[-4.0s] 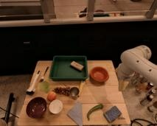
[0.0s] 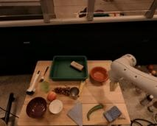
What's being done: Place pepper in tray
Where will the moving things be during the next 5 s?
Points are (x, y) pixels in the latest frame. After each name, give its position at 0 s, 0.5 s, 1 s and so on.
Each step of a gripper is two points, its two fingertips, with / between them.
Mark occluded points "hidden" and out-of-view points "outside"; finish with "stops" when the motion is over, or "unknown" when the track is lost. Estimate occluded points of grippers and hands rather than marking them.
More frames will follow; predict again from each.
green chili pepper: (93, 110) (93, 110) (93, 110) (93, 110) (93, 110) (93, 110) (93, 110) (93, 110) (93, 109) (92, 106) (91, 103)
robot's right gripper: (112, 91)/(108, 74) (111, 91)/(107, 75) (111, 91)/(107, 75) (104, 99)/(97, 84) (98, 107)/(88, 92) (99, 109)/(88, 94) (100, 110)/(88, 96) (101, 111)/(90, 96) (98, 107)/(93, 99) (96, 103)/(95, 102) (97, 101)/(97, 100)

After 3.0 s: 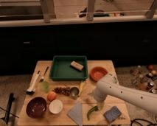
green chili pepper: (93, 110) (93, 110) (93, 109) (92, 106) (91, 103) (90, 99) (89, 96) (87, 94) (84, 92) (82, 90) (80, 88)
robot's right gripper: (100, 110)/(88, 96) (101, 111)/(90, 96) (98, 107)/(93, 99) (96, 103)/(95, 102) (97, 101)/(97, 100) (100, 95)/(100, 95) (94, 91)/(93, 90) (91, 87)/(90, 86) (89, 82)/(88, 81) (87, 78)/(86, 77) (85, 75)/(84, 74)

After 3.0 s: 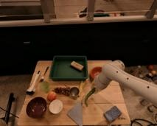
green chili pepper: (89, 96) (87, 94) (84, 92) (82, 90) (80, 88) (78, 86) (76, 84) (74, 82) (72, 80) (69, 78) (68, 76)
robot's right gripper: (94, 91)/(93, 90) (91, 87)/(90, 86) (89, 82)/(88, 81) (87, 78)/(86, 77) (85, 75)/(84, 74) (82, 73)/(81, 72) (78, 72)/(77, 71) (75, 72)/(74, 71) (74, 72)/(73, 71) (73, 72)/(72, 71) (72, 72)/(72, 71)

